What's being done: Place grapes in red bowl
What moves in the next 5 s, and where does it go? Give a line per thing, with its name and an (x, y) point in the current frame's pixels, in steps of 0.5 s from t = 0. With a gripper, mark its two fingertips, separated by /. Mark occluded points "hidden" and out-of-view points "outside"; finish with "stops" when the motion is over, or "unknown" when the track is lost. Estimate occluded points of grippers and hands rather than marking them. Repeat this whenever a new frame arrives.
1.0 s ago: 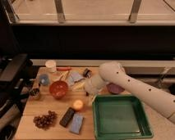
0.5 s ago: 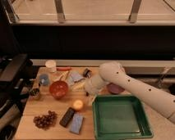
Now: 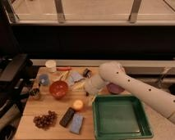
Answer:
robot's right gripper: (90, 104)/(75, 91) (90, 104)/(75, 91) (90, 104)/(75, 91) (86, 105)/(70, 93) (77, 107)/(61, 98) (72, 109)/(55, 100) (70, 110)/(53, 102) (64, 112)/(47, 105) (58, 114)/(41, 107) (58, 118)/(41, 111) (55, 120)/(42, 115)

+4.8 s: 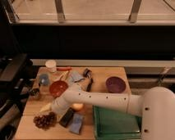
bunch of dark red grapes: (45, 120) (44, 121) (46, 119) (52, 115) (57, 111) (61, 106) (64, 101) (66, 97) (68, 92) (66, 81) (61, 83)
robot's right gripper: (57, 120)/(41, 113) (53, 119)/(47, 116) (52, 116)/(51, 116) (56, 110)/(55, 110) (63, 98)/(62, 97) (64, 96)/(63, 95) (65, 94)/(64, 94) (68, 88)/(67, 87) (68, 86)/(68, 86) (67, 76)/(66, 76) (60, 76)/(56, 75)

